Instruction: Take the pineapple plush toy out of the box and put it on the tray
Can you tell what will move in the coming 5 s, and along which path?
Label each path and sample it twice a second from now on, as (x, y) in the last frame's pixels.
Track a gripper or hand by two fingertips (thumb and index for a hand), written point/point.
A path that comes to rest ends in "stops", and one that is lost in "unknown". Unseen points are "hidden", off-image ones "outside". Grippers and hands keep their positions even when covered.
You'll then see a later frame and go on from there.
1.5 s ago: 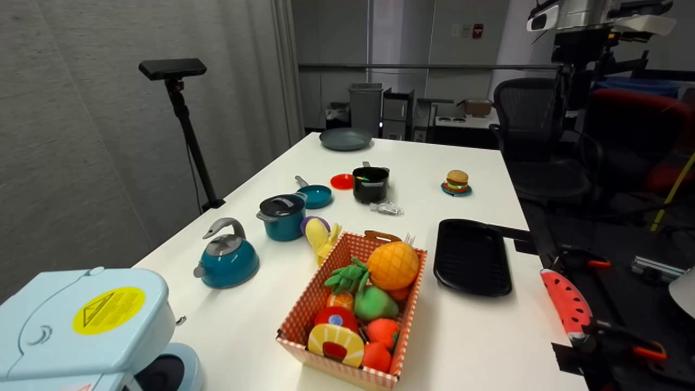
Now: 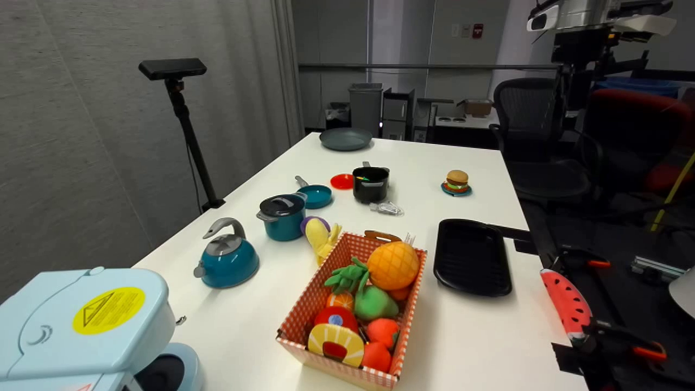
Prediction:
human hand: outside outside outside outside outside outside outside (688, 149)/(682, 164) (681, 151)/(669, 170) (670, 159)/(654, 175) (659, 168)/(640, 181)
gripper: (558, 118)/(566, 129) (558, 118)/(566, 129) (555, 121)/(563, 132) (531, 130)/(542, 142) (501, 144)/(520, 158) (469, 158)/(494, 177) (440, 179)/(467, 202) (414, 202)/(441, 227) (393, 222)/(417, 251) (380, 242)/(402, 272) (371, 248)/(389, 278)

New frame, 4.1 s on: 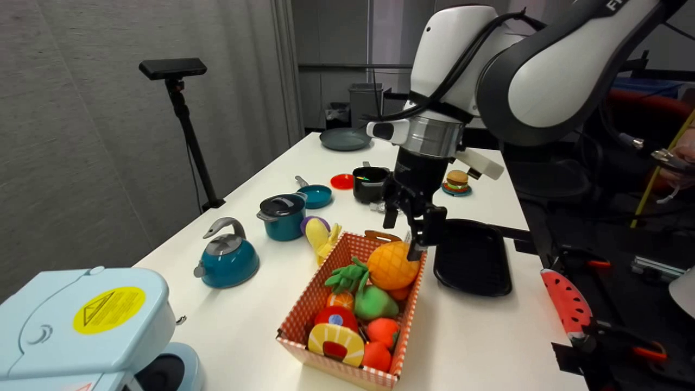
pineapple plush toy: (379, 268) (378, 269) (377, 269) (376, 259) (382, 237) (389, 219) (387, 208) (385, 197) (396, 194) (411, 192) (426, 186)
red checkered box: (355, 310) (355, 309) (355, 308) (357, 299) (364, 271) (372, 249) (371, 236) (370, 223) (378, 217) (389, 212) (400, 209)
yellow banana plush: (323, 242) (323, 242) (323, 242) (322, 242) (320, 241) (314, 242) (307, 246) (299, 250) stops
green plush pear: (375, 303) (375, 303) (375, 302) (375, 292) (380, 267) (386, 246) (383, 234) (381, 221) (386, 215) (395, 212) (405, 209)
yellow plush fruit slice: (336, 344) (336, 344) (336, 344) (338, 330) (342, 289) (352, 260) (350, 243) (347, 225) (348, 214) (354, 208) (366, 204)
human hand: (679, 152)/(665, 172) (667, 161)/(651, 177) (661, 167)/(640, 180) (677, 153)/(645, 171) (655, 148)/(630, 160) (648, 144)/(624, 156) (650, 144)/(628, 156) (653, 144)/(632, 155) outside outside outside
gripper: (389, 228)/(412, 257) (378, 246)/(399, 276) (369, 247)/(386, 276) (369, 241)/(382, 268) (374, 216)/(378, 239) (372, 203)/(368, 222) (371, 192)/(362, 209) (372, 185)/(359, 200) (384, 184)/(372, 199) (411, 186)/(405, 203) (426, 182)/(422, 198)

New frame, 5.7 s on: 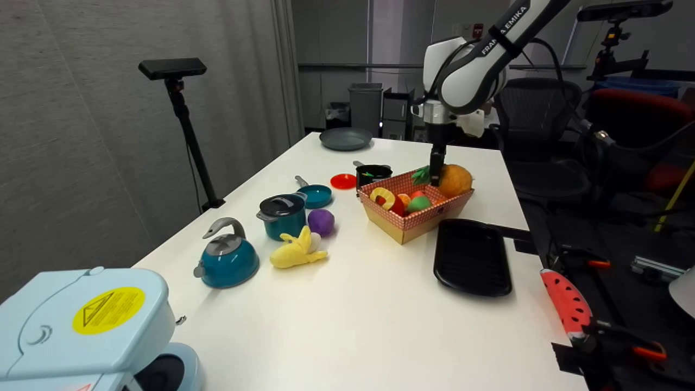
pineapple plush toy: (446, 179) (464, 177) (467, 177) (468, 176) (472, 177) (482, 178) (495, 187) (506, 211) (498, 231) (471, 260) (465, 252)
red checkered box: (415, 204) (432, 200) stops
green plush pear: (419, 205) (434, 200) stops
yellow plush fruit slice: (382, 199) (395, 191) stops
gripper: (439, 170)/(436, 185) (456, 170)/(454, 184) (464, 166)/(463, 181) (461, 172)/(461, 180) (460, 178)/(461, 180) (463, 175)/(465, 177) (485, 191)/(488, 193) (494, 215)/(498, 217) (486, 230)/(494, 235) (476, 225)/(501, 241) (487, 217)/(519, 233)

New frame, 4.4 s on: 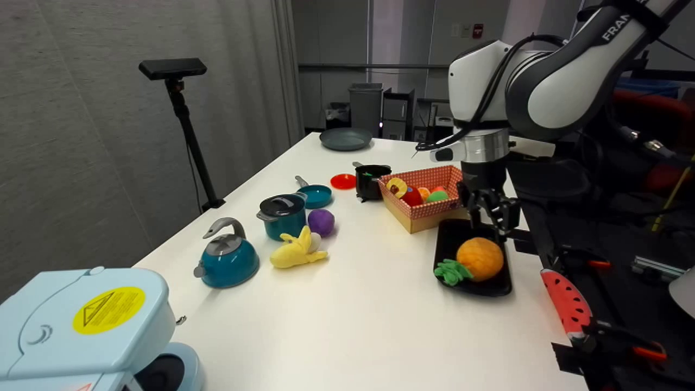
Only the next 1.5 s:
gripper: (477, 227)/(499, 240) (484, 219)/(517, 236) stops

